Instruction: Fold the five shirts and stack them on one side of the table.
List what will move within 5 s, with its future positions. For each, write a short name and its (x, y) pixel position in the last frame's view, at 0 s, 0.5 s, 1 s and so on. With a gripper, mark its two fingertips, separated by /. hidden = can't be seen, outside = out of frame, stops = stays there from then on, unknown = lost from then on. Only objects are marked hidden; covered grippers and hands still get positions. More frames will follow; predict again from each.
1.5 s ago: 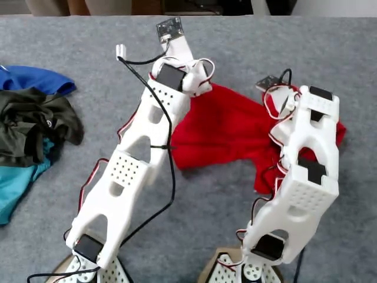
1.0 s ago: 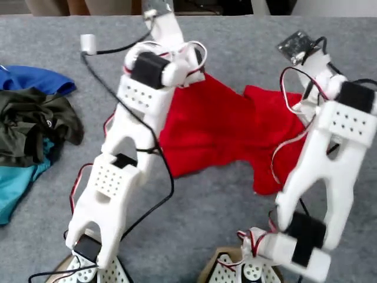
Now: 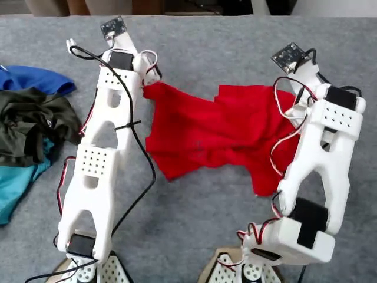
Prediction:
left gripper: (137, 90)/(149, 85) (140, 97)/(156, 94) (144, 105)/(163, 103) (146, 103)/(161, 101) (148, 95)/(159, 93) (146, 107)/(159, 107) (144, 117)/(159, 118) (142, 123)/(153, 124) (137, 129)/(143, 130) (125, 131)/(130, 132) (114, 130)/(119, 131)
right gripper: (306, 122)/(294, 132) (305, 123)/(293, 133) (303, 125)/(291, 135) (303, 124)/(291, 134) (303, 123)/(291, 133) (296, 107)/(284, 117) (273, 90)/(261, 101) (247, 85)/(235, 95) (234, 93)/(224, 101) (229, 98)/(223, 104) (232, 93)/(228, 96)

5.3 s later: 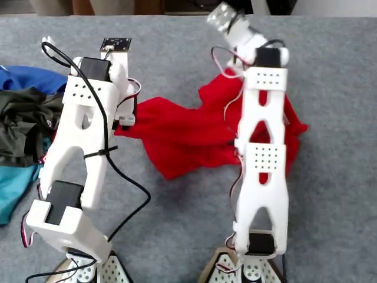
red T-shirt: (224, 130) (227, 105) (227, 80) (218, 127) (218, 132) (218, 112) (207, 103) (203, 95) (205, 109) (210, 119) (213, 126)
left gripper: (113, 129)/(118, 130) (103, 96)/(108, 96) (60, 28)/(66, 27) (42, 75)/(48, 73) (64, 82)/(70, 80) (105, 62)/(110, 60) (109, 39)/(114, 37) (112, 31)/(117, 30) (119, 64)/(123, 63) (118, 97)/(122, 97) (117, 120)/(121, 121)
right gripper: (244, 74)/(241, 77) (281, 14)/(276, 17) (374, 21)/(369, 25) (375, 73)/(371, 77) (352, 57)/(348, 61) (316, 9)/(312, 12) (303, 8)/(298, 12) (295, 15)/(291, 18) (287, 32)/(283, 35) (296, 47)/(292, 51) (299, 66)/(295, 70)

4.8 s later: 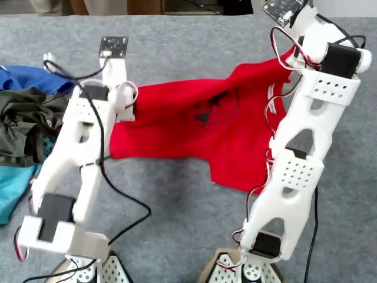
red T-shirt: (213, 126) (212, 127) (211, 129) (210, 131) (210, 132) stops
left gripper: (117, 117)/(122, 118) (116, 125)/(120, 125) (114, 132)/(119, 132) (112, 140)/(117, 140) (114, 148)/(119, 149) (114, 155)/(119, 156) (108, 157)/(113, 157) (107, 161)/(118, 162) (107, 161)/(121, 162) (108, 155)/(123, 154) (110, 149)/(125, 146)
right gripper: (301, 56)/(297, 60) (296, 82)/(292, 85) (290, 108)/(286, 111) (285, 134)/(281, 137) (285, 147)/(281, 151) (284, 159)/(281, 162) (284, 162)/(280, 165) (283, 169)/(277, 174) (278, 172)/(270, 179) (266, 168)/(257, 176) (254, 163)/(244, 173)

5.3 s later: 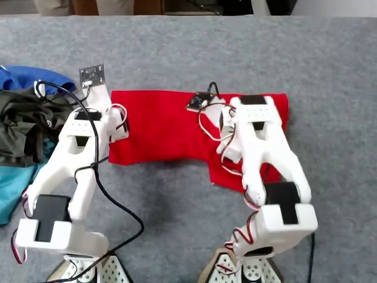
left gripper: (111, 145)/(127, 141) (107, 143)/(121, 139) (107, 143)/(121, 139) (107, 142)/(121, 137) (111, 133)/(124, 128) (119, 120)/(133, 114) (118, 111)/(131, 106) (116, 107)/(130, 103) (118, 120)/(132, 118) (115, 134)/(129, 131) (109, 130)/(123, 126)
right gripper: (247, 161)/(236, 172) (247, 161)/(235, 171) (241, 175)/(229, 185) (242, 183)/(230, 192) (255, 148)/(243, 157) (270, 113)/(259, 122) (277, 106)/(267, 114) (280, 96)/(269, 104) (281, 98)/(269, 105) (282, 108)/(267, 111) (283, 112)/(267, 114)

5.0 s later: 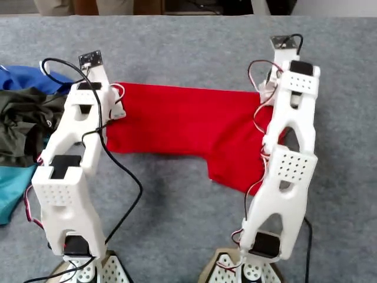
left gripper: (109, 130)/(123, 126) (116, 131)/(130, 129) (114, 151)/(128, 149) (105, 152)/(120, 150) (97, 146)/(110, 144) (114, 117)/(128, 117) (116, 111)/(129, 110) (111, 96)/(124, 94) (107, 103)/(121, 101) (105, 127)/(118, 123) (102, 151)/(116, 145)
right gripper: (283, 112)/(267, 114) (290, 106)/(275, 109) (293, 122)/(277, 127) (295, 137)/(281, 142) (291, 129)/(276, 134) (292, 119)/(277, 124) (292, 122)/(277, 126) (296, 113)/(280, 118) (285, 126)/(269, 133) (266, 159)/(251, 167) (247, 191)/(233, 201)

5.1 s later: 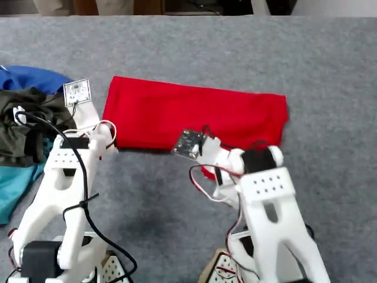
right gripper: (243, 198)/(230, 208) (239, 194)/(226, 204) (239, 194)/(226, 204) (238, 196)/(226, 204) (236, 198)/(228, 203) (237, 187)/(233, 190) (242, 160)/(238, 163) (248, 133)/(244, 136) (249, 132)/(243, 135) (243, 168)/(234, 173) (238, 203)/(225, 210)

